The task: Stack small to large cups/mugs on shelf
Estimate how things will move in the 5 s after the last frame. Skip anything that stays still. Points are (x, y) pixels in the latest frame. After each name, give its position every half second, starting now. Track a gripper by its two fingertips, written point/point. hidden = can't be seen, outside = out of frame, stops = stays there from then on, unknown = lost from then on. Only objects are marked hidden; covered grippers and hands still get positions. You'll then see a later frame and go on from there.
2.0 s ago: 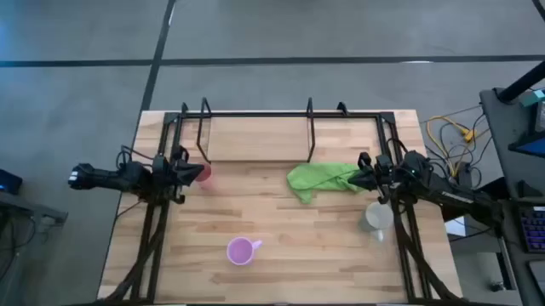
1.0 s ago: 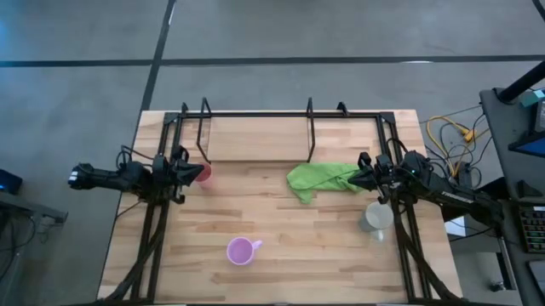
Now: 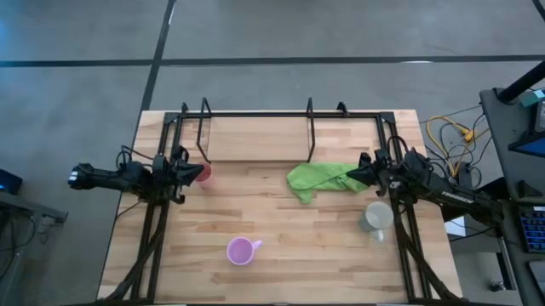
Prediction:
robot's left gripper: (206, 170)/(206, 170) (206, 170)/(206, 170) (204, 166)/(204, 166) (213, 150)/(213, 151) (229, 145)/(229, 145) (229, 146)/(229, 146) (218, 141)/(218, 141) (221, 144)/(221, 144) (223, 145)/(223, 145) stops
robot's right gripper: (346, 173)/(346, 173) (348, 169)/(348, 169) (382, 145)/(382, 145) (388, 167)/(388, 167) (378, 161)/(378, 161) (375, 166)/(376, 165) (371, 175)/(374, 171) (381, 194)/(382, 189) (388, 200)/(389, 195) (383, 202)/(385, 197) (381, 201)/(382, 197)

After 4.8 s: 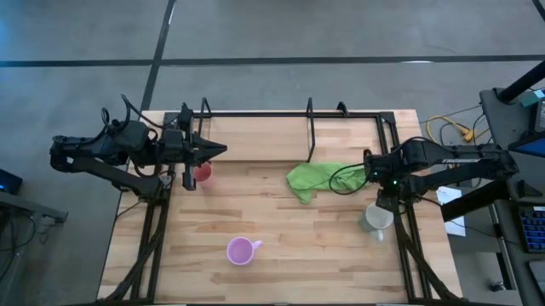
teal and white mug: (376, 220) (376, 220) (376, 220) (375, 219) (373, 218) (357, 212) (330, 202) (302, 190) (287, 171) (289, 146) (293, 137)
robot's left gripper: (226, 146)/(226, 146) (226, 147)/(226, 147) (228, 147)/(228, 147) (228, 147)/(228, 147) (228, 147)/(228, 147) (228, 147)/(228, 147) (227, 139)/(227, 139) (227, 134)/(228, 134) stops
robot's right gripper: (381, 201)/(383, 197) (380, 202)/(382, 197) (377, 203)/(379, 198) (374, 203)/(375, 199) (373, 204)/(374, 201) (367, 201)/(367, 201) (334, 188)/(334, 188) (307, 172)/(307, 171) (289, 151)/(289, 151) (294, 128)/(294, 128) (299, 122)/(299, 122)

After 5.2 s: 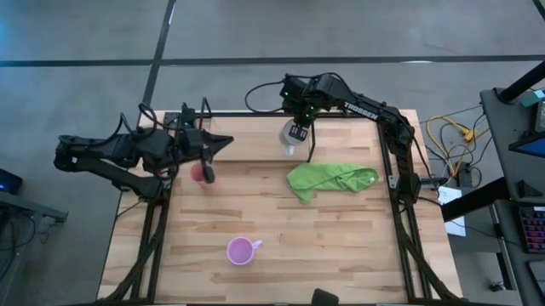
robot's left gripper: (233, 137)/(233, 137) (239, 140)/(239, 140) (238, 139)/(238, 139) (238, 139)/(238, 139) (238, 139)/(238, 139) (238, 139)/(238, 139) (239, 140)/(239, 140) (240, 153)/(240, 154) (241, 158)/(243, 165) (227, 175)/(230, 180) (210, 175)/(215, 180)
robot's right gripper: (300, 122)/(300, 122) (302, 126)/(302, 126) (300, 130)/(300, 130) (298, 131)/(299, 129) (292, 125)/(293, 122) (289, 121)/(291, 119) (296, 123)/(297, 121) (308, 158)/(309, 154) (312, 195)/(313, 192) (309, 212)/(310, 208) (309, 210)/(310, 206)

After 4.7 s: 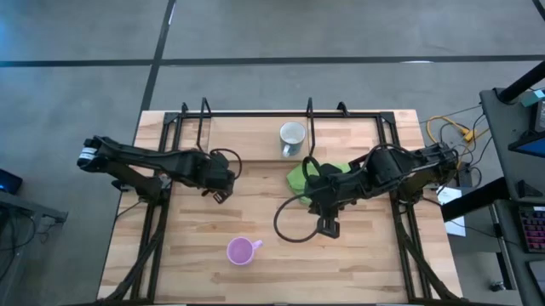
pink cup: hidden hidden hidden (204, 174) (214, 168) (227, 160) (247, 148) (255, 142) stops
robot's left gripper: (215, 174)/(219, 179) (209, 172)/(213, 176) (210, 176)/(214, 179) (206, 177)/(211, 180) (215, 177)/(215, 177) (229, 154)/(229, 154) (245, 143)/(245, 143) (258, 137)/(258, 137) (258, 139)/(258, 139) stops
robot's right gripper: (310, 211)/(310, 207) (309, 210)/(310, 206) (309, 210)/(310, 206) (309, 209)/(309, 205) (307, 205)/(308, 201) (306, 199)/(306, 195) (304, 189)/(305, 186) stops

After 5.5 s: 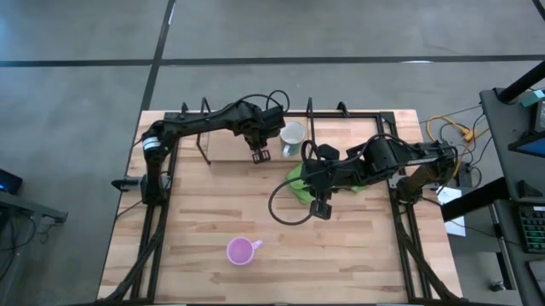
purple mug: (243, 251) (243, 251) (243, 251) (243, 251) (243, 251) (243, 251) (243, 251) (243, 251) (240, 223) (236, 195) (233, 177)
robot's left gripper: (259, 142)/(260, 143) (261, 137)/(262, 140) (239, 172)/(240, 175) (231, 220)/(232, 224) (236, 233)/(237, 237) (239, 236)/(241, 239) (238, 237)/(240, 241) (238, 240)/(239, 241) (232, 233)/(232, 233) (228, 191)/(228, 191) (224, 156)/(224, 156)
robot's right gripper: (304, 188)/(304, 185) (304, 188)/(304, 184) (305, 183)/(306, 179) (306, 181)/(307, 177) (305, 181)/(306, 177) (299, 190)/(299, 186) (293, 199)/(292, 195) stops

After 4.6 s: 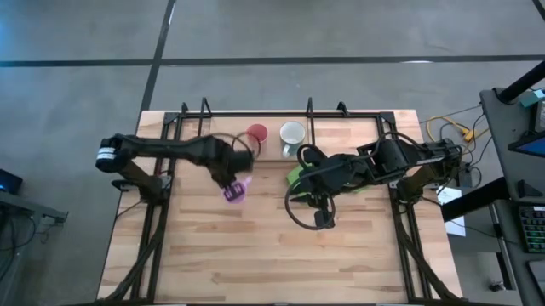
purple mug: (236, 190) (233, 174) (230, 158) (227, 142) (228, 144) (228, 145) (229, 146) (229, 147) (227, 145) stops
robot's left gripper: (229, 181)/(229, 181) (222, 151)/(222, 151) (221, 135)/(221, 135) (219, 132)/(219, 132) (218, 130)/(221, 133) (224, 133)/(226, 135) (233, 136)/(236, 138) (236, 142)/(239, 145) (237, 145)/(240, 147) (231, 150)/(231, 150) (224, 147)/(224, 147)

